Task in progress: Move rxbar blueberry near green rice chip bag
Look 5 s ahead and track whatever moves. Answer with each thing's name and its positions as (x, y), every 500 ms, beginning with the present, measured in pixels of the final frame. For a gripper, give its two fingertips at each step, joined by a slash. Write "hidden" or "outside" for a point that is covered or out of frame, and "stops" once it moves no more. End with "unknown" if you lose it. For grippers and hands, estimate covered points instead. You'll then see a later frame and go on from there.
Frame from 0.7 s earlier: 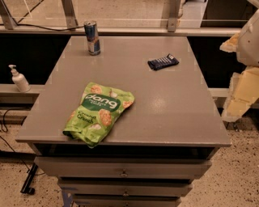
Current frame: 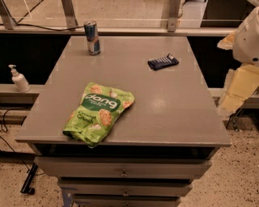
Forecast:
dark blue snack bar: (163, 62) (163, 62) (163, 62) (163, 62) (163, 62) (163, 62) (163, 62) (163, 62) (162, 61) (161, 60) (157, 60)
robot gripper with yellow fingers: (223, 114)/(219, 45) (203, 96)/(209, 42) (185, 84)/(200, 45) (179, 82)/(195, 48) (172, 77)/(190, 48) (163, 71)/(184, 45) (154, 67)/(177, 45) (155, 68)/(177, 49) (160, 66)/(173, 53) (166, 63)/(170, 57) (165, 63)/(167, 59)

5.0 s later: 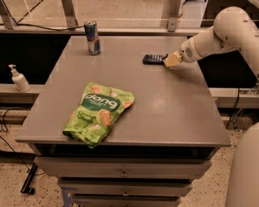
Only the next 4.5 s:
dark blue snack bar: (157, 60) (154, 59) (149, 60) (143, 66) (136, 78) (131, 86) (129, 90) (129, 92) stops
robot gripper with yellow fingers: (165, 63)/(167, 59) (163, 59)/(164, 55) (158, 58)/(160, 55) (153, 63)/(154, 60) (145, 77)/(147, 73) (139, 88)/(141, 83) (136, 93)/(138, 88) (132, 96)/(143, 85) (130, 98)/(154, 75) (130, 98)/(160, 70)

